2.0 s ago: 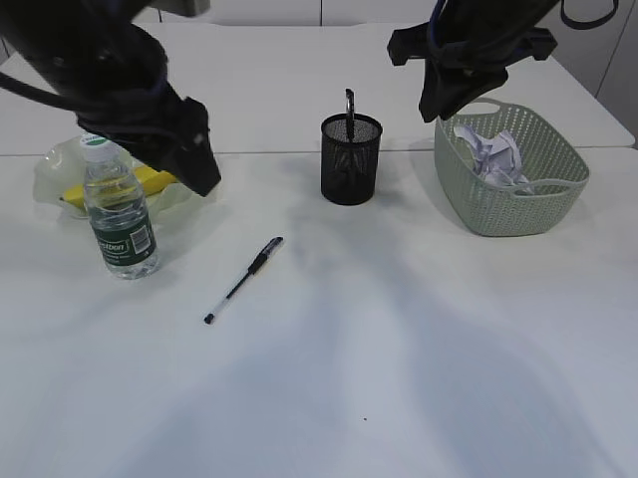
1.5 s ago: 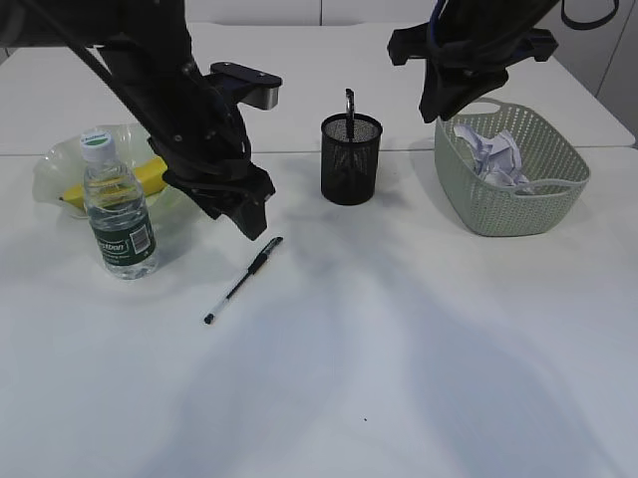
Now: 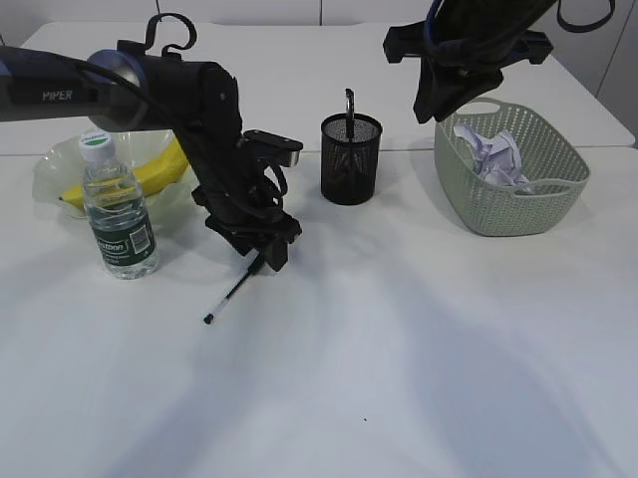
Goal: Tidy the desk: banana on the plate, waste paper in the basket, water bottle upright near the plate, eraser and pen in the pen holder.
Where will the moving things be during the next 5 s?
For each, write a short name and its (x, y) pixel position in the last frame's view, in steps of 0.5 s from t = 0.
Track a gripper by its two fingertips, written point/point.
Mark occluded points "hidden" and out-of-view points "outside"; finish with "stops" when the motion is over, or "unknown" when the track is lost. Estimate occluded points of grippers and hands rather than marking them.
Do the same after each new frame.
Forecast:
black and clear pen: (245, 280) (245, 280) (246, 279) (247, 278) (246, 276) (246, 275) (245, 244) (245, 169) (248, 88) (266, 4) (273, 9)
robot's left gripper: (254, 250)/(282, 262) (258, 244)/(286, 254) (259, 250)/(286, 260) (270, 258)/(273, 260) (271, 259)/(273, 259) (270, 259)/(272, 260) (269, 230)/(270, 231) (269, 153)/(271, 154) (272, 55)/(273, 55) outside outside
robot's right gripper: (422, 119)/(434, 118) (421, 119)/(433, 118) (421, 119)/(432, 118) (421, 119)/(432, 118) (424, 109)/(436, 108) (532, 54)/(548, 52) (581, 63)/(598, 60) (586, 61)/(602, 58) (632, 23)/outside outside outside

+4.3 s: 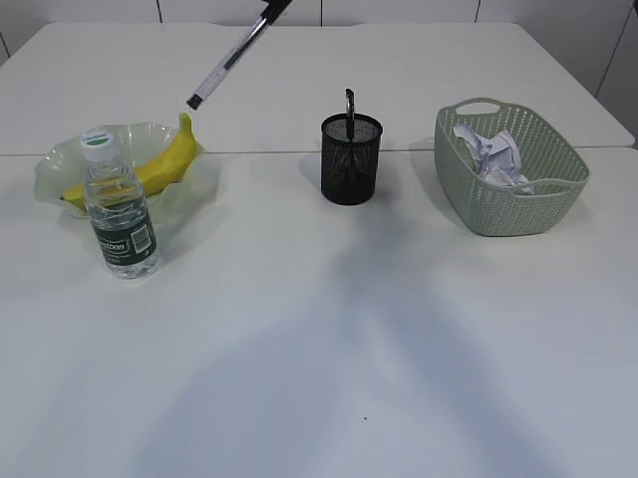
black and clear pen: (252, 36) (270, 7) hidden hidden (340, 282) (344, 275) stops
robot's right gripper: outside outside (635, 130)/outside (556, 135)/(564, 132) (536, 116)/(544, 114) (536, 116)/(544, 114) (538, 123)/(545, 121) (538, 125)/(546, 123) (538, 126)/(546, 124) stops

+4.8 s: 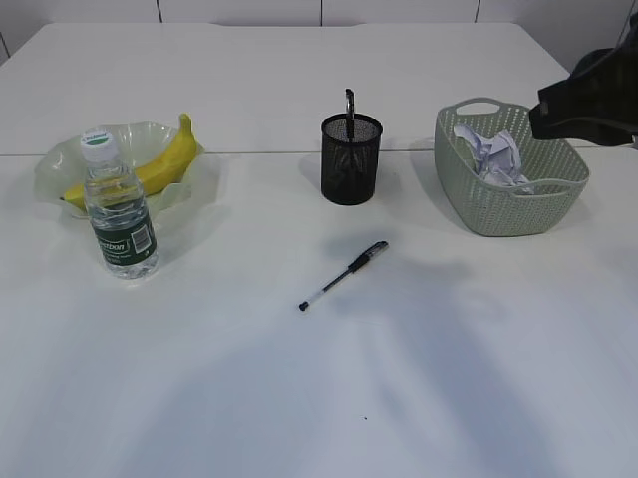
robot's left gripper: outside outside (313, 1)/(332, 1) outside (303, 24)/(324, 28) (326, 174)/(350, 190) (357, 187)/(378, 207) (343, 230)/(361, 251) (357, 236)/(375, 257) (359, 240)/(378, 261) (364, 247)/(381, 266)
robot's right gripper: (539, 130)/(547, 128) (540, 133)/(547, 131) (542, 142)/(550, 140) (482, 143)/(490, 143) (495, 134)/(502, 135) (595, 191)/(604, 190) (601, 197)/(610, 196) (604, 200)/(613, 198) (605, 200)/(614, 199) (601, 206)/(610, 204) (601, 206)/(610, 204)

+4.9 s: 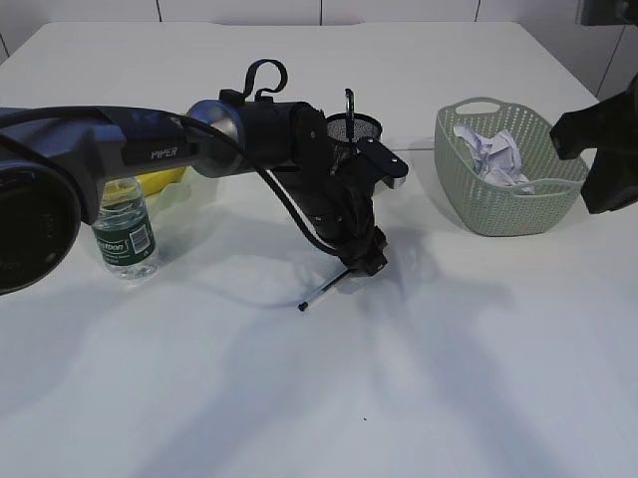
black and clear pen: (344, 275) (342, 271) (339, 268) (345, 241) (351, 206) (353, 162) (355, 106) (350, 40) (278, 7) hidden hidden
robot's left gripper: (364, 246)/(382, 266) (372, 254)/(375, 256) (372, 255)/(374, 258) (373, 235)/(375, 237) (389, 195)/(391, 197) (387, 143)/(390, 145) (391, 75)/(394, 76) outside outside outside outside
robot's right gripper: (601, 206)/(610, 204) (601, 206)/(610, 204) (601, 206)/(610, 204) (605, 204)/(614, 203) (628, 194)/(636, 192) outside outside (605, 130)/(614, 127) (554, 137)/(557, 137) (487, 155)/(489, 156) (407, 133)/(408, 134)

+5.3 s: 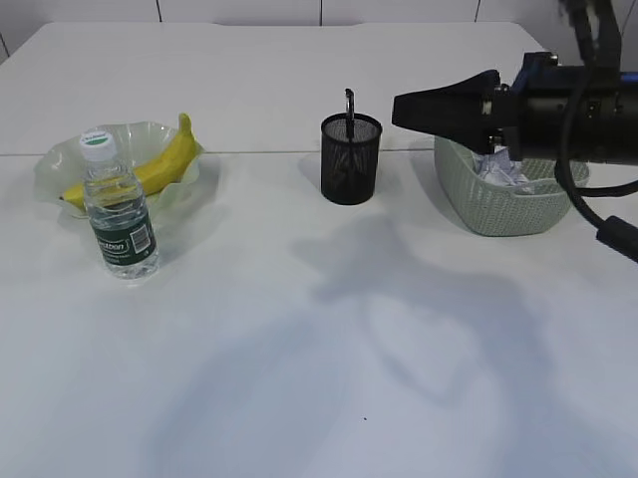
robot's right gripper: (391, 116)/(392, 116) (385, 20)/(386, 20) outside outside outside outside outside outside outside outside outside

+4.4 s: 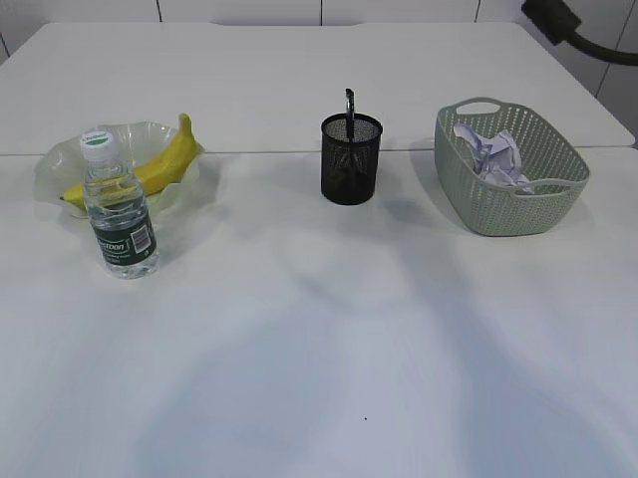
robot's left gripper: outside outside outside outside outside outside outside outside outside (170, 70)/(197, 71) (100, 77)/(130, 81)

